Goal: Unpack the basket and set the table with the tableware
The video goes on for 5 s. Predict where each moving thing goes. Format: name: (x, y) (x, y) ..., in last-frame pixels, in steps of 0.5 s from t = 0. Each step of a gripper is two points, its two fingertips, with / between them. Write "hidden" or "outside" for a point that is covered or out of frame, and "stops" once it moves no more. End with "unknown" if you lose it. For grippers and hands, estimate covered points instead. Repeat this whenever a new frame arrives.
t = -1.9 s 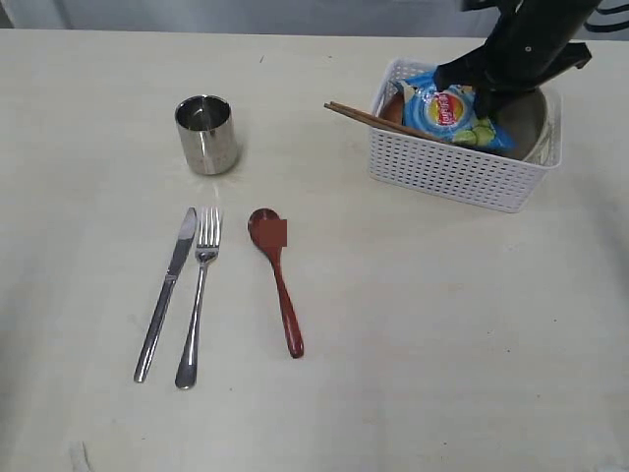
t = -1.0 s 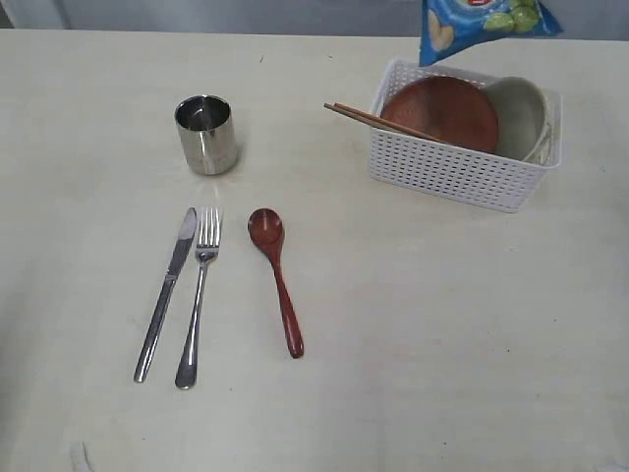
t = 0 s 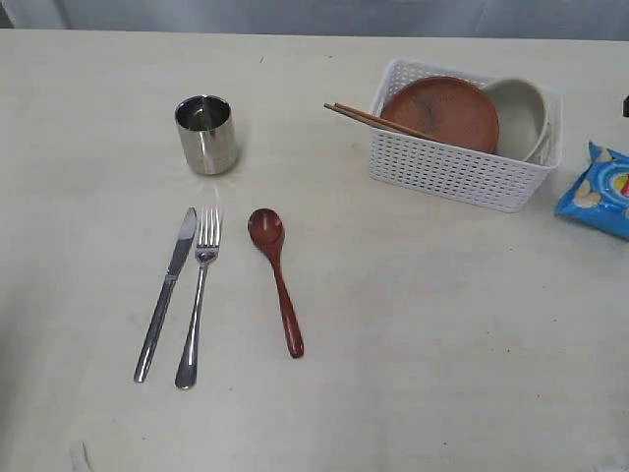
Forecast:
wooden chopstick: (408, 132) (408, 132) (408, 135) (408, 138) (419, 113) (436, 70) (457, 84) (368, 219) (312, 254) (307, 281) (307, 281)
wooden chopstick: (414, 132) (414, 132) (410, 132) (406, 133) (417, 108) (438, 67) (460, 82) (370, 210) (314, 243) (323, 269) (343, 267)
white ceramic bowl: (514, 122) (514, 122) (518, 129) (522, 136) (526, 144) (529, 152) stops
white plastic basket: (465, 137) (465, 137) (467, 141) (470, 146) (473, 152) (477, 158) stops
brown round plate: (439, 121) (439, 121) (443, 124) (446, 127) (449, 133) (451, 140) stops
robot's right gripper: outside (441, 74)/(477, 72) (328, 126)/(362, 91) (348, 128)/(361, 111) (353, 105)/(357, 100) (356, 7)/(361, 1) outside (293, 137)/(299, 137) (270, 179)/(275, 180) (260, 175)/(295, 178) (361, 116)/(400, 103)

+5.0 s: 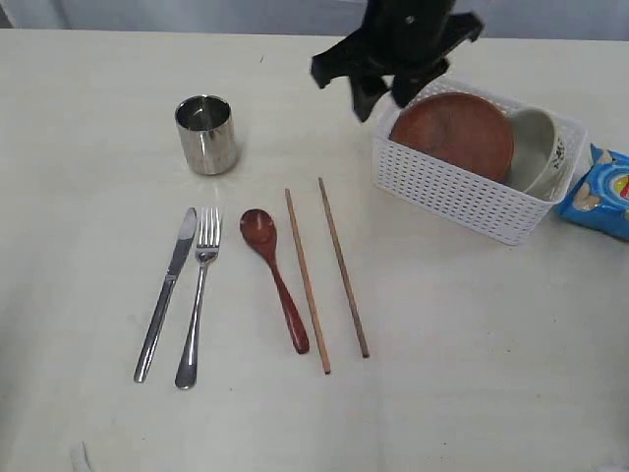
white ceramic bowl: (529, 152) (529, 152) (532, 154) (535, 134) (536, 81) (537, 28) (452, 81) (435, 243) (427, 260) (433, 275) (432, 274)
white plastic basket: (477, 158) (477, 158) (480, 161) (482, 159) (484, 151) (486, 144) stops
robot's right gripper: (361, 116)/(400, 103) (526, 91)/(574, 81) (535, 156)/(579, 145) (569, 136)/(573, 135) (596, 51)/(600, 49) (584, 7)/(588, 5) (497, 74)/(501, 74) (479, 240)/(483, 240) (468, 258)/(472, 258) (458, 272)/(489, 271) (407, 198)/(443, 189)

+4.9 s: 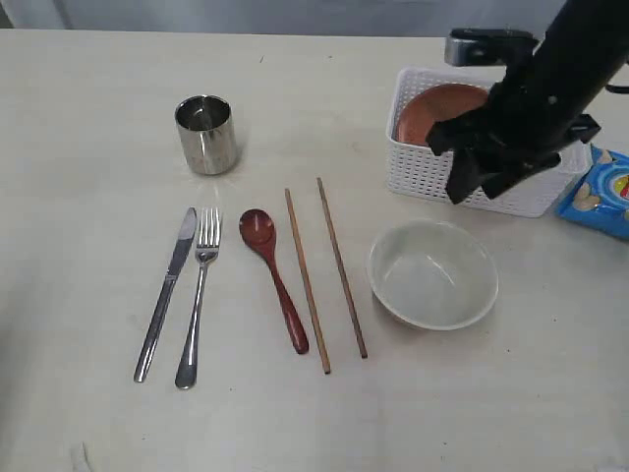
wooden chopstick: (307, 281) (307, 281) (307, 281) (321, 275) stops
wooden chopstick: (341, 267) (341, 267) (341, 267) (358, 260) stops
dark red wooden spoon: (275, 273) (275, 273) (274, 274) (269, 271) (316, 209) (451, 191) (494, 289) (470, 298) (467, 300) stops
robot's right gripper: (448, 202)/(484, 198) (252, 272)/(287, 254) (250, 278)/(283, 260) (265, 270)/(270, 267) (311, 209)/(315, 205) (443, 190)/(449, 186) (469, 285)/(473, 280) (459, 300)/(463, 295) (447, 296)/(457, 284) (449, 257)/(481, 229) (470, 239)/(509, 226)

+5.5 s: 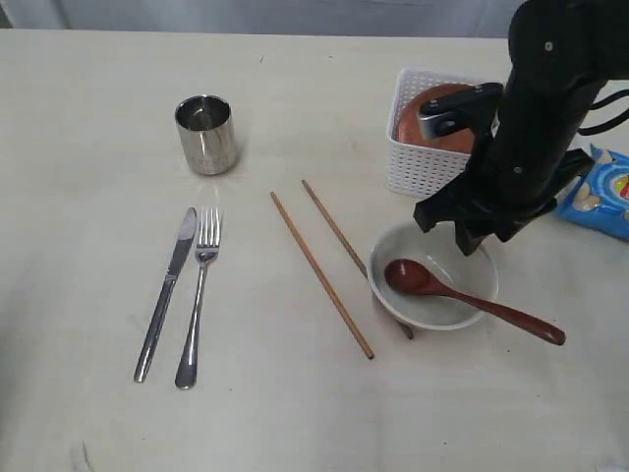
wooden chopstick: (321, 275) (321, 275) (317, 278) (317, 278) (317, 278) (317, 278) (318, 277) (318, 272) (318, 265) (318, 260) (318, 260)
wooden chopstick: (358, 260) (352, 261) (322, 268) (321, 269) (320, 269) (320, 269) (320, 268) (320, 264) (319, 257) (319, 247) (323, 245)
white ceramic bowl: (432, 274) (421, 279) (378, 288) (378, 290) (378, 290) (378, 290) (387, 286) (428, 265) (466, 245) stops
dark red wooden spoon: (464, 298) (452, 301) (410, 312) (408, 314) (408, 315) (408, 315) (414, 311) (448, 294) (479, 278) stops
robot's right gripper: (464, 250)/(501, 236) (441, 270)/(479, 260) (401, 272)/(439, 269) (409, 269)/(447, 264) (321, 179)/(360, 168) (267, 214)/(300, 200) (279, 238)/(310, 222) (291, 237)/(302, 231) (284, 227)/(294, 222) (293, 178)/(293, 178) (282, 248)/(318, 221)

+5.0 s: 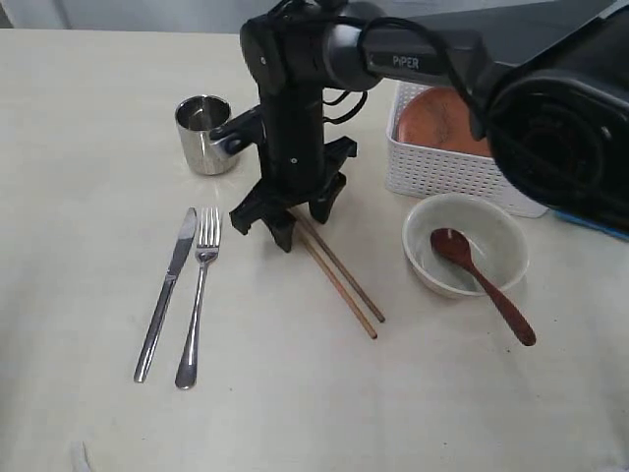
wooden chopstick: (318, 260) (325, 260) (316, 261) (313, 262) (313, 262) (313, 262) (312, 255) (303, 236) (327, 192) (468, 154) (609, 208)
wooden chopstick: (323, 245) (326, 249) (317, 252) (313, 252) (313, 252) (315, 253) (313, 250) (304, 231) (328, 187) (471, 148) (613, 203)
robot's right gripper: (283, 251)/(319, 224) (325, 269)/(334, 260) (306, 255)/(308, 254) (286, 253)/(309, 233) (282, 271)/(315, 236) (289, 270)/(315, 239) (301, 261)/(308, 252) (290, 235)/(298, 226) (313, 187)/(323, 179) (458, 146)/(470, 140) outside

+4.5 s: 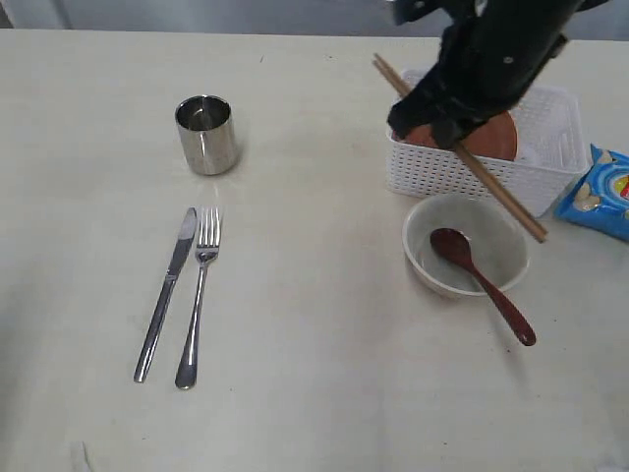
wooden chopstick: (458, 150) (609, 202) (606, 301) (545, 292) (484, 284) (459, 280) stops
wooden chopstick: (461, 145) (613, 197) (610, 297) (585, 295) (560, 294) (549, 293) stops
white ceramic bowl: (466, 245) (466, 245) (466, 245) (440, 245) (415, 246) (405, 246) (395, 249) (354, 265) (343, 275) (332, 284) (337, 288)
dark red wooden spoon: (479, 278) (479, 278) (479, 278) (449, 279) (420, 280) (408, 280) (399, 284) (362, 302) (351, 313) (339, 324) (345, 326)
white plastic basket: (486, 144) (486, 144) (486, 144) (473, 137) (459, 130) (454, 128) stops
brown round plate: (457, 130) (457, 130) (457, 130) (446, 123) (436, 117) stops
robot's right gripper: (444, 144)/(457, 137) (624, 235)/outside (593, 276)/(609, 279) (513, 280)/(515, 280) (471, 287)/(471, 287) (461, 219)/(483, 218) (438, 241)/(468, 240) (393, 262)/(399, 261) (379, 279)/(385, 278) (377, 270)/(382, 268) (362, 265)/(401, 256)

